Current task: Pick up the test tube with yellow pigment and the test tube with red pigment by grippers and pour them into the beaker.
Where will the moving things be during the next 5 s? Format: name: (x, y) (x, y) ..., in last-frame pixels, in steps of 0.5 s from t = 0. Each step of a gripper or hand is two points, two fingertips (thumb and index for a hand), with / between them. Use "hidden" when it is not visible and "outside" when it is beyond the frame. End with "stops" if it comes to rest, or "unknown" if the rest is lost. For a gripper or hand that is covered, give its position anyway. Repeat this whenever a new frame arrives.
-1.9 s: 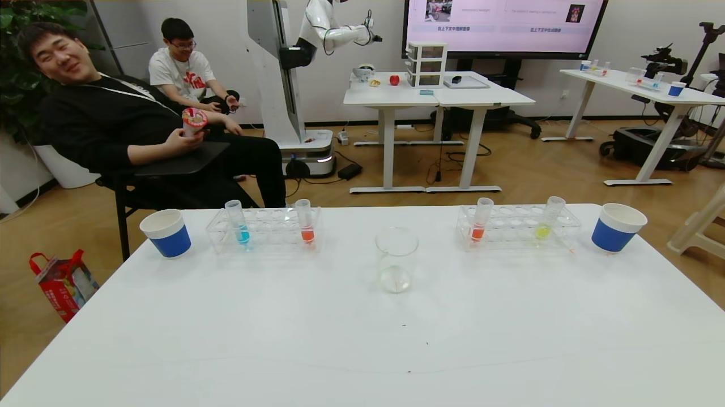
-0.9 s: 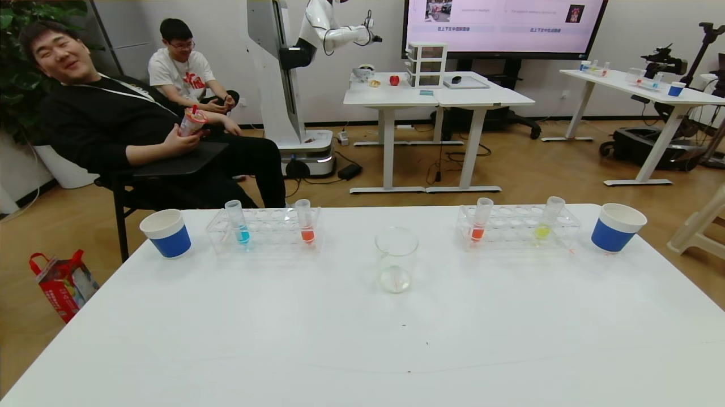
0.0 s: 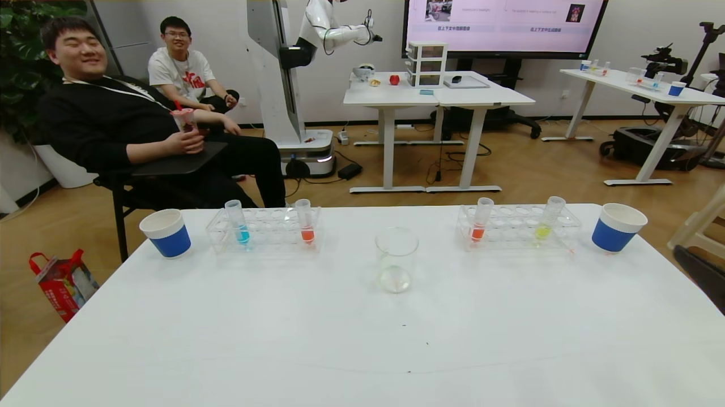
test tube with yellow pigment: (548, 222) (548, 222) (548, 222) (548, 222) (548, 222) (548, 222) (550, 220) (554, 214) (568, 190) (533, 178) (491, 169)
pink drink cup with red straw: (186, 127) (186, 127) (184, 125) (183, 125) (136, 89) (121, 80) (115, 77) stops
hand of person in black on the left: (181, 131)/(197, 130) (181, 131)/(197, 130) (180, 130)/(196, 130) (178, 130)/(194, 130) (130, 88)/(142, 83) (115, 80)/(125, 71) (109, 77)/(117, 68) (107, 77)/(113, 68) (105, 77)/(112, 68) (103, 77)/(110, 67) (99, 77)/(107, 67)
robot's right gripper: (676, 240)/outside (592, 221)/(652, 218) (564, 218)/(616, 217) (544, 209)/(590, 208) (538, 206)/(579, 204) (537, 199)/(577, 196) (553, 200)/(559, 200) (554, 194)/(564, 193) (567, 167)/(578, 166) (546, 147)/(557, 144) (488, 141)/(499, 135)

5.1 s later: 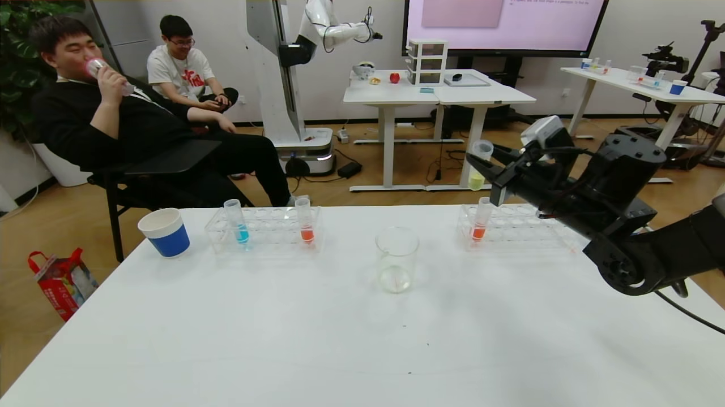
test tube with yellow pigment: (479, 166) (443, 179) (420, 186) (414, 193) (411, 197) (409, 197) (407, 196) (405, 191) (407, 189) (410, 182) (452, 158)
pink drink cup with red straw: (111, 77) (113, 77) (111, 78) (120, 81) (124, 81) (121, 77) (112, 73) (92, 65) (145, 69) (145, 75) (139, 77)
hand of person in black on the left: (99, 77)/(107, 67) (102, 77)/(109, 67) (100, 77)/(107, 68) (110, 79)/(118, 70) (114, 79)/(122, 70) (111, 77)/(120, 67) (104, 76)/(114, 65) (87, 76)/(105, 68) (136, 74)/(158, 77) (124, 75)/(142, 77) (117, 77)/(130, 77)
hand of person in black on the right: (222, 127)/(236, 132) (222, 127)/(236, 132) (222, 127)/(236, 132) (222, 127)/(236, 132) (222, 127)/(236, 132) (222, 127)/(236, 132) (222, 127)/(236, 132) (211, 120)/(223, 123) (160, 89)/(166, 81) (154, 87)/(166, 79) (147, 85)/(155, 73)
hand of person in white on the left: (212, 102)/(221, 106) (214, 101)/(224, 105) (217, 101)/(227, 105) (217, 101)/(227, 106) (216, 101)/(226, 107) (216, 101)/(224, 107) (215, 102)/(223, 107) (216, 100)/(224, 106) (213, 100)/(222, 105) (195, 109)/(203, 116) (210, 103)/(219, 109)
robot's right gripper: (470, 149)/(481, 142) (420, 171)/(429, 158) (407, 184)/(414, 171) (404, 193)/(410, 180) (400, 201)/(405, 189) (397, 199)/(402, 187) (396, 201)/(399, 190) (393, 198)/(396, 188) (395, 199)/(397, 190) (393, 193)/(397, 183) (440, 143)/(450, 131)

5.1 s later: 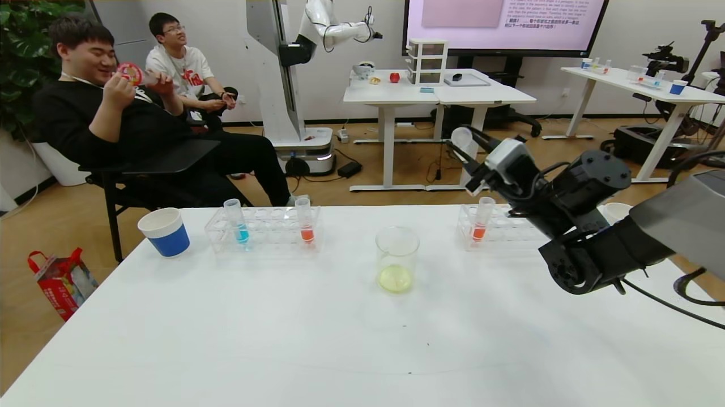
test tube with yellow pigment: (466, 150) (491, 168) (538, 195) (633, 169) (651, 178) (637, 195) (632, 204) (625, 213) (616, 219) (610, 220) (608, 222)
robot's right gripper: (454, 135)/(465, 124) (488, 151)/(501, 147) (534, 173)/(547, 171) (639, 142)/(653, 142) (648, 154)/(661, 155) (633, 176)/(646, 177) (628, 189)/(641, 190) (622, 190)/(648, 191) (606, 183)/(655, 184) (554, 159)/(603, 154) (582, 135)/(645, 128)

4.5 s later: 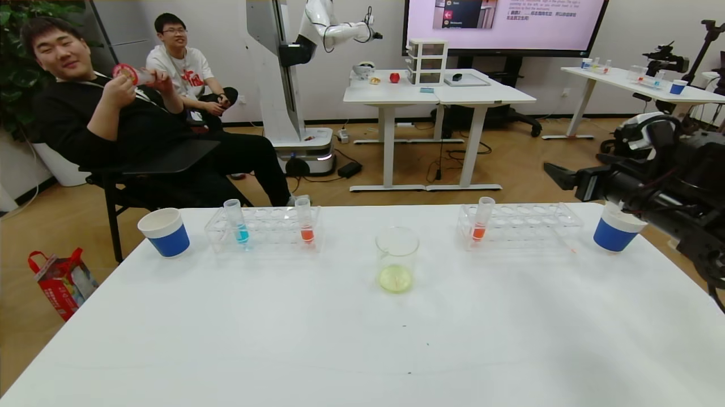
hand of person in white on the left: (215, 103)/(223, 110) (214, 104)/(222, 111) (215, 104)/(223, 110) (215, 104)/(223, 110) (215, 105)/(223, 111) (214, 106)/(223, 112) (214, 106)/(223, 111) (214, 105)/(223, 111) (208, 102)/(217, 108) (203, 100)/(211, 105) (191, 96)/(199, 101)
hand of person in white on the right: (221, 97)/(225, 104) (221, 97)/(225, 104) (220, 97)/(225, 103) (220, 96)/(224, 102) (220, 98)/(225, 104) (221, 99)/(225, 107) (221, 99)/(224, 107) (221, 99)/(223, 107) (216, 99)/(217, 107) (212, 99)/(211, 107) (201, 98)/(199, 105)
robot's left gripper: outside outside outside outside outside outside outside outside outside/(44, 294) (97, 193)/(171, 197) (205, 192)/(265, 195)
robot's right gripper: (550, 158)/(599, 153) (590, 133)/(654, 126) outside outside outside outside stops

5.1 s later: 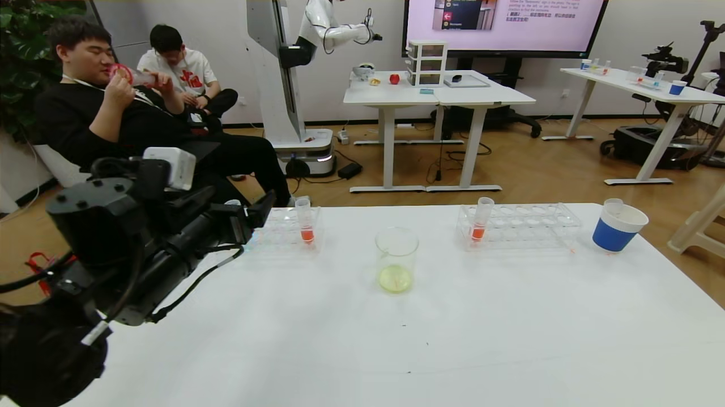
test tube with red pigment: (306, 223) (306, 223) (306, 223) (306, 223) (305, 223) (305, 219) (301, 197) (317, 181) (350, 186) (374, 192) (390, 197)
pink drink cup with red straw: (133, 77) (129, 72) (133, 68) (137, 64) (136, 61) (135, 60) (163, 56) (158, 80) (137, 95) (134, 87) (137, 76)
hand of person in black on the left: (114, 78)/(122, 74) (106, 74)/(114, 65) (110, 70)/(118, 61) (115, 65)/(123, 57) (172, 133)/(188, 136) (181, 145)/(199, 149) stops
hand of person in black on the right: (144, 85)/(149, 71) (146, 82)/(153, 69) (145, 77)/(151, 64) (144, 72)/(150, 58) (140, 68)/(146, 56) (138, 66)/(145, 54) (165, 67)/(171, 57) (162, 86)/(165, 75) (145, 92)/(137, 94) (143, 88)/(134, 87) (145, 81)/(140, 71)
hand of person in white on the right: (199, 98)/(197, 105) (198, 99)/(194, 106) (196, 95)/(194, 103) (193, 90)/(194, 99) (192, 77)/(201, 83) stops
robot's left gripper: (213, 193)/(272, 196) (259, 225)/(311, 227) (272, 220)/(321, 220) (279, 212)/(325, 211) (300, 211)/(307, 211) (298, 207)/(309, 207) (294, 181)/(305, 181) (316, 166)/(328, 169) (358, 172)/(369, 182) (387, 183)/(394, 196) (402, 197)/(406, 210)

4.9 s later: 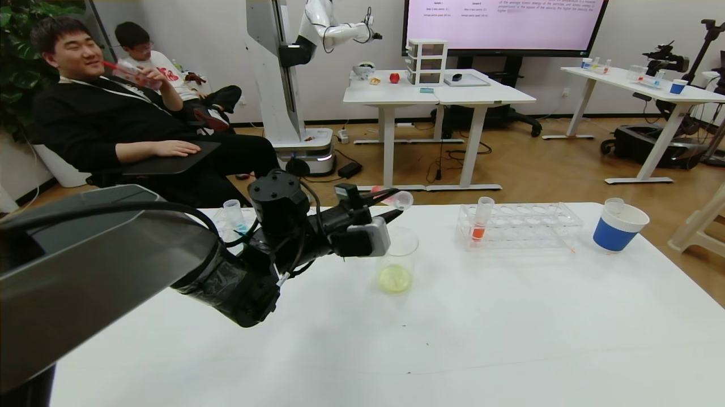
test tube with red pigment: (391, 197) (385, 201) (386, 202) (387, 202) (383, 197) (381, 192) (378, 188) (374, 179) hidden hidden hidden
pink drink cup with red straw: (137, 76) (133, 74) (130, 72) (129, 70) (130, 70) (162, 84) (212, 107) (228, 118) (211, 120) (180, 116) (155, 93)
hand of person in black on the left: (181, 144)/(199, 148) (181, 144)/(199, 148) (181, 144)/(199, 148) (181, 144)/(199, 148) (183, 140)/(201, 144) (185, 135)/(203, 140) (161, 119)/(179, 127) (121, 96)/(138, 107) (122, 96)/(140, 106) (120, 96)/(139, 106) outside
hand of person in black on the right: (145, 81)/(141, 71) (143, 79)/(135, 68) (143, 77)/(134, 65) (144, 76)/(134, 63) (144, 76)/(134, 64) (166, 90)/(169, 83) (203, 110)/(220, 110) (218, 114)/(233, 116) (204, 115)/(217, 122) (180, 110)/(188, 120) (165, 95)/(167, 92)
robot's left gripper: (401, 195)/(405, 208) (396, 204)/(397, 216) (396, 204)/(396, 215) (395, 207)/(396, 218) (392, 205)/(392, 215) (390, 200)/(390, 209) (391, 203)/(391, 212) (371, 160)/(379, 170) (335, 149)/(349, 152) (327, 163)/(342, 162) (268, 151)/(282, 149)

